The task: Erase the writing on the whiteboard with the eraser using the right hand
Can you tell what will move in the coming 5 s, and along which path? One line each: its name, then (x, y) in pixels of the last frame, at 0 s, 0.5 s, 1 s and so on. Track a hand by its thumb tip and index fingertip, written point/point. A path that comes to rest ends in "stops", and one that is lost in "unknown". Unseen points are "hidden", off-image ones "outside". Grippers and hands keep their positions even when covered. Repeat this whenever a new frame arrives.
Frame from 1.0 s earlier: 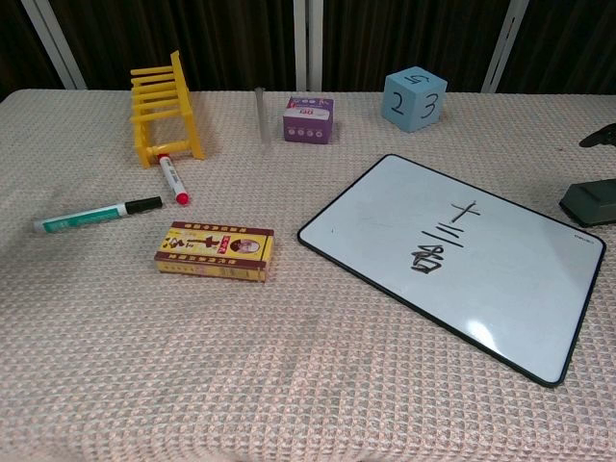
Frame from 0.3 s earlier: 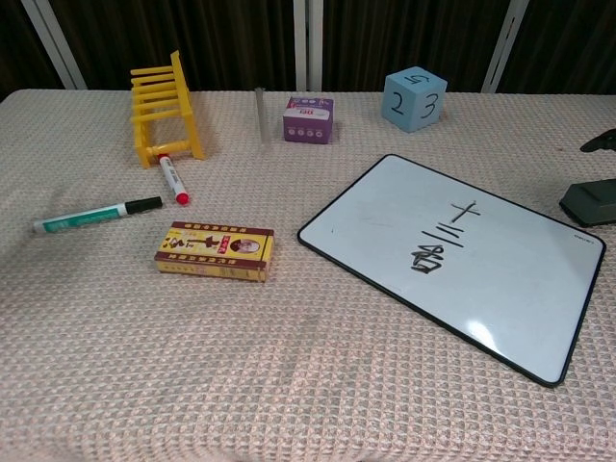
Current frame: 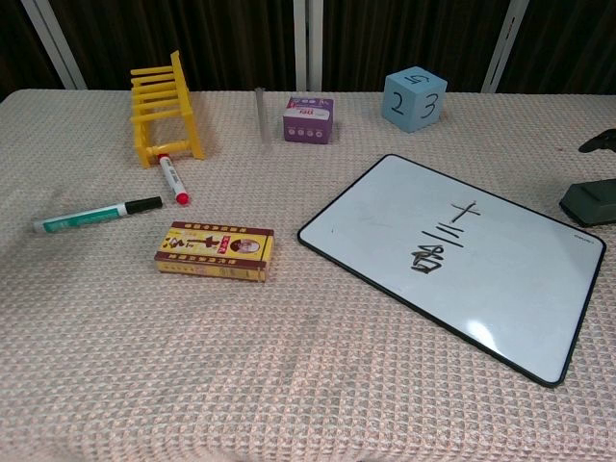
dark grey eraser: (601, 202) (601, 202) (601, 202) (594, 193) (561, 225) (519, 266) (467, 262) (417, 232) (415, 212) (454, 219) (499, 257)
right robot hand: (614, 194)/(578, 150) (614, 200)/(569, 149) (614, 219)/(585, 189) (612, 207)/(581, 178) (574, 243)/(534, 211) (535, 282)/(491, 252) (482, 275)/(442, 246) (429, 247)/(394, 216) (425, 227)/(393, 196) (463, 235)/(430, 203) (509, 275)/(470, 240)

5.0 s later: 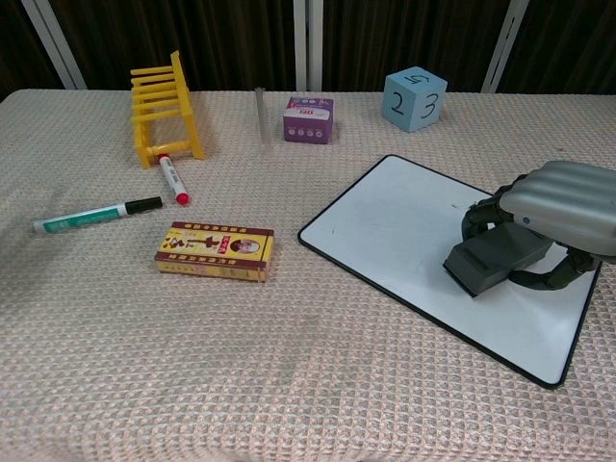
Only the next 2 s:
dark grey eraser: (499, 257) (491, 224) (447, 198) (425, 181) (506, 160)
right robot hand: (509, 275)/(470, 240) (500, 241)/(466, 208) (455, 213)/(424, 181) (433, 198)/(404, 165) (511, 177)/(484, 144)

